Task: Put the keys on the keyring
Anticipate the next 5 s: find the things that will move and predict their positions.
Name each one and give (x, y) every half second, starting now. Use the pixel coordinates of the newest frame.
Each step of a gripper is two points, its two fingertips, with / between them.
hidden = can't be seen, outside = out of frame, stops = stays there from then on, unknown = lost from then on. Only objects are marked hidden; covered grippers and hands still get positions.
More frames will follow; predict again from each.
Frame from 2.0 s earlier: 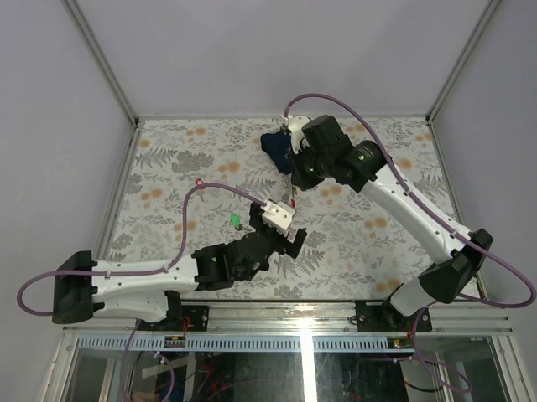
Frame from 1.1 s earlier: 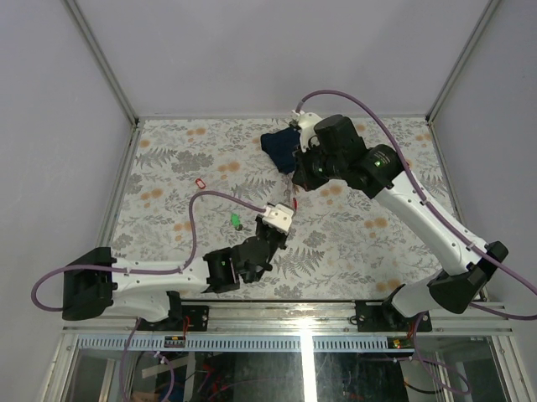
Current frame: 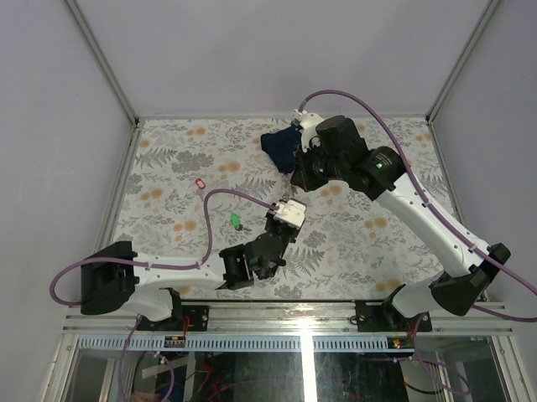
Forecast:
metal keyring with red grip: (291, 196) (289, 197) (287, 197) (284, 197) (283, 200) (286, 207) stops
robot's left gripper: (287, 202)/(297, 206) (281, 199)/(284, 200) (281, 198)/(283, 199) (275, 198)/(277, 199) (278, 208)/(279, 209) (280, 210)/(281, 211) stops
robot's right gripper: (293, 181)/(293, 181) (295, 180)/(295, 180) (294, 181)/(294, 181) (300, 190)/(300, 190) (303, 200)/(306, 196) (298, 201)/(302, 193) (297, 192)/(301, 186) (292, 196)/(296, 189) stops

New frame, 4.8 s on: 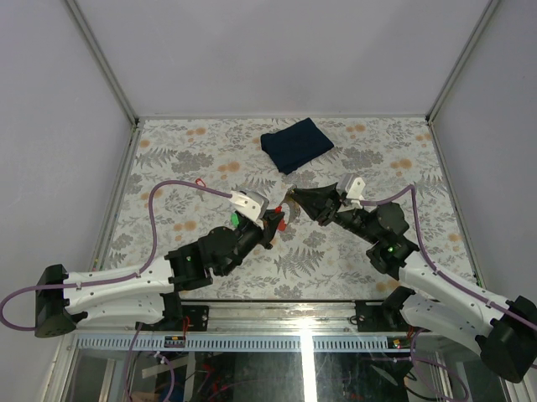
metal keyring with red grip: (288, 209) (289, 209) (289, 210) (301, 214) (305, 219) (303, 220) (304, 221) (310, 225) (308, 237) (300, 246) (295, 251)
robot's left gripper: (282, 211)/(283, 212) (282, 212)/(284, 213) (282, 212)/(284, 213) (270, 204)/(296, 223) (268, 204)/(297, 225) (268, 213)/(296, 235) (267, 210)/(296, 232) (264, 216)/(293, 237) (261, 215)/(290, 235) (276, 221)/(297, 250) (286, 217)/(294, 240)
robot's right gripper: (291, 193)/(294, 190) (292, 192)/(293, 191) (294, 193)/(294, 193) (303, 196)/(303, 196) (309, 203)/(309, 203) (311, 202)/(311, 202) (313, 201)/(313, 201) (315, 209)/(315, 209) (310, 219)/(310, 219) (307, 233)/(307, 233) (307, 242)/(307, 242)

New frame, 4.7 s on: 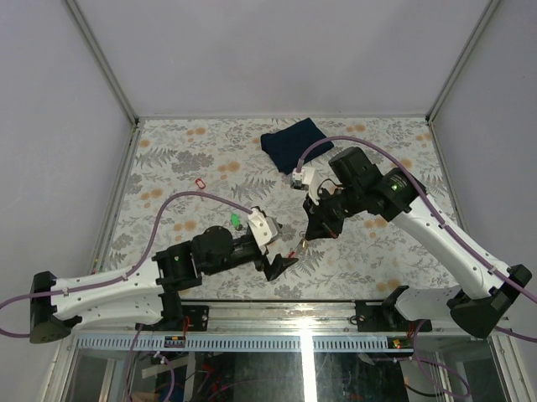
metal keyring with red grip: (297, 249) (294, 252) (291, 254) (296, 258) (297, 261) (297, 262) (297, 264) (299, 260) (292, 253) (285, 239) (282, 239)
robot's left gripper: (283, 227)/(298, 257) (292, 226)/(296, 246) (300, 237)/(299, 253) (299, 236)/(299, 253) (298, 231)/(299, 250) (300, 235)/(300, 248) (302, 239)/(302, 248) (301, 243)/(301, 244) (293, 234)/(293, 235) (282, 215)/(282, 216) (279, 212)/(279, 213)
robot's right gripper: (307, 237)/(307, 237) (306, 243)/(306, 243) (302, 242)/(302, 242) (301, 242)/(301, 242) (302, 246)/(302, 246) (301, 247)/(301, 247) (301, 246)/(301, 246) (301, 246)/(301, 246) (306, 228)/(307, 220) (302, 215)/(303, 208) (291, 217)/(291, 209)

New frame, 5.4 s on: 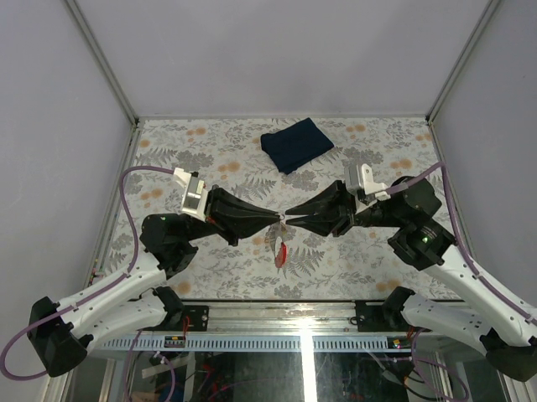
metal keyring with red grip: (279, 243) (286, 239) (284, 238) (281, 244) (291, 234) (294, 230) (297, 235) (296, 242) (289, 249) stops
robot's left gripper: (279, 212)/(279, 213) (279, 213)/(279, 214) (279, 213)/(279, 214) (278, 210)/(278, 218) (268, 202)/(270, 217) (269, 197)/(277, 217) (271, 199)/(280, 218) (273, 202)/(280, 217) (282, 219)/(285, 230) (288, 229)/(289, 236) (294, 232)/(294, 237)
robot's right gripper: (286, 220)/(286, 212) (283, 220)/(283, 213) (281, 218)/(281, 217) (282, 216)/(282, 216) (298, 207)/(298, 207) (301, 206)/(301, 206) (307, 215)/(307, 215) (304, 225)/(304, 225) (296, 234)/(296, 234) stops

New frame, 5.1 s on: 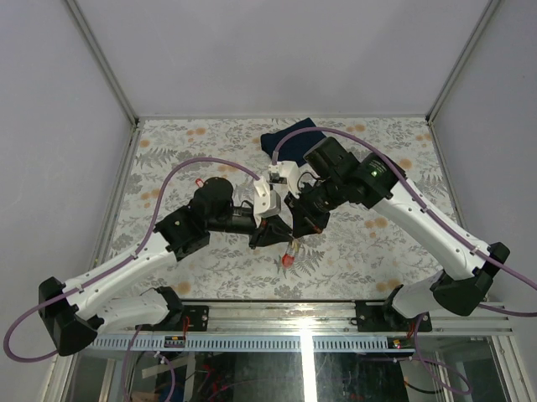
metal keyring with red grip: (291, 252) (287, 251) (286, 254) (293, 263) (288, 249) (277, 236) stops
robot's left gripper: (294, 233)/(294, 239) (293, 235)/(293, 238) (294, 235)/(294, 239) (295, 235)/(295, 236) (289, 228)/(289, 228) (280, 218)/(280, 219) (277, 216)/(277, 217) stops
robot's right gripper: (295, 235)/(295, 235) (295, 235)/(295, 235) (295, 236)/(295, 236) (296, 236)/(296, 236) (304, 217)/(306, 211) (299, 214)/(301, 208) (291, 232)/(292, 214) (285, 234)/(286, 214) (282, 234)/(283, 214) (278, 232)/(278, 219) (277, 224)/(277, 221)

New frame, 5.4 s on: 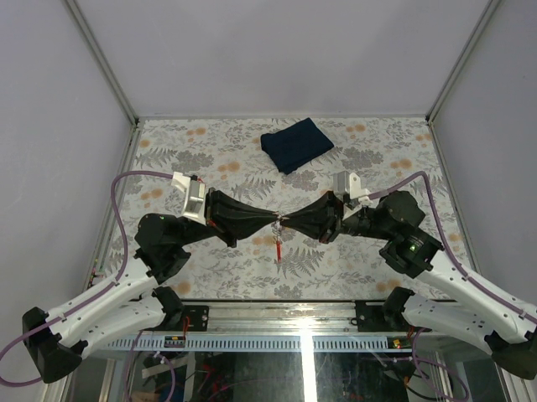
metal keyring with red grip: (278, 240) (278, 238) (278, 236) (280, 233) (272, 242) (273, 248) (273, 250) stops
robot's left gripper: (277, 213)/(277, 214) (278, 212)/(278, 213) (279, 208)/(279, 209) (280, 211)/(280, 211) (272, 224)/(272, 225) (274, 226)/(275, 227) (288, 228)/(289, 229) (292, 222)/(302, 233) (302, 198)/(318, 221) (320, 194)/(340, 219) (324, 181)/(343, 210)
robot's right gripper: (280, 220)/(280, 219) (281, 221)/(281, 220) (295, 221)/(299, 207) (308, 205)/(318, 192) (321, 196)/(334, 185) (322, 197)/(335, 186) (330, 198)/(344, 188) (334, 200)/(349, 192) (319, 192)/(344, 188) (312, 188)/(338, 195) (309, 177)/(334, 188)

